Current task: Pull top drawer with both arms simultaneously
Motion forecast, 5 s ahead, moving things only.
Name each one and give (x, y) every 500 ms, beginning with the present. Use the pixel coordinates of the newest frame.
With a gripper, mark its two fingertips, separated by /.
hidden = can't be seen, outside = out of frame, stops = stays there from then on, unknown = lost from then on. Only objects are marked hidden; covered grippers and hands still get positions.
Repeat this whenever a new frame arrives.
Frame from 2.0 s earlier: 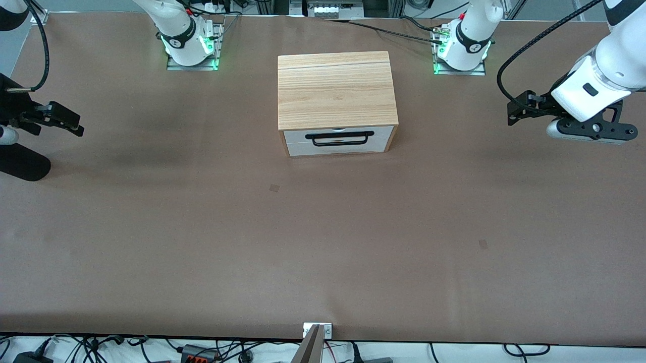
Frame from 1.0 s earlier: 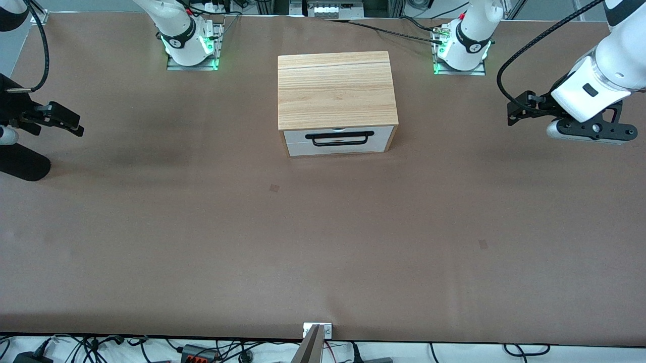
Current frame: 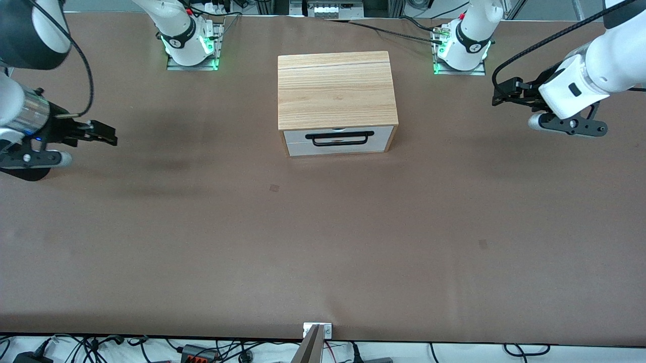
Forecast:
robot's left gripper: (494, 101)/(530, 107) (482, 87)/(510, 96) (453, 108)/(468, 119) (405, 122)/(414, 137) (380, 133)/(380, 147) (368, 132)/(368, 146) (360, 137)/(360, 146) stops
robot's right gripper: (78, 144)/(114, 142) (119, 158)/(152, 154) (201, 172)/(224, 165) (246, 176)/(256, 164) (285, 174)/(287, 162) (301, 156)/(304, 144) (313, 150)/(314, 138) (318, 146)/(319, 136) (321, 143)/(321, 136) (322, 142)/(322, 139) (323, 144)/(323, 142)

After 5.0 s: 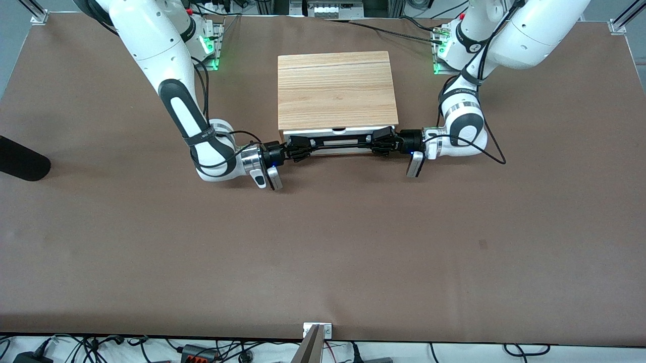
white-fronted wooden drawer with black handle: (337, 106) (337, 118) (338, 130) (338, 137) stops
robot's left gripper: (358, 142)/(357, 145) (359, 154)/(359, 157) (359, 167)/(359, 170) (360, 175)/(359, 177) (361, 174)/(359, 186) (364, 174)/(362, 189) (390, 181)/(393, 199) (428, 167)/(441, 187) (485, 153)/(513, 172) (518, 119)/(558, 132) (527, 124)/(568, 128)
robot's right gripper: (323, 145)/(323, 142) (324, 157)/(324, 155) (323, 169)/(323, 167) (324, 176)/(323, 174) (322, 184)/(322, 176) (320, 193)/(319, 184) (284, 212)/(288, 206) (230, 200)/(244, 197) (165, 189)/(188, 190) (96, 184)/(132, 187) (17, 163)/(56, 169)

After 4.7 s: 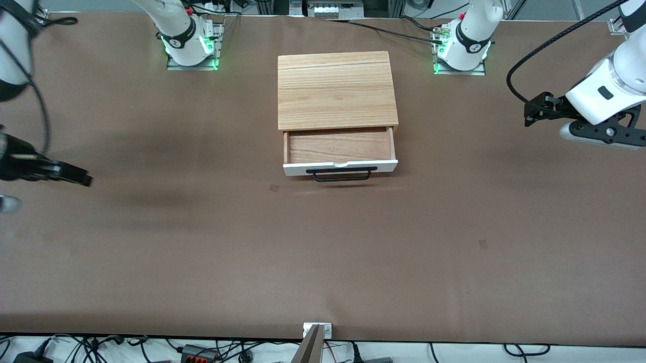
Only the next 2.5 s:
robot's right gripper: (53, 177)/(90, 182) (18, 158)/(58, 163) (31, 142)/(69, 146) (39, 129)/(76, 133) (39, 129)/(78, 131) (38, 122)/(77, 124)

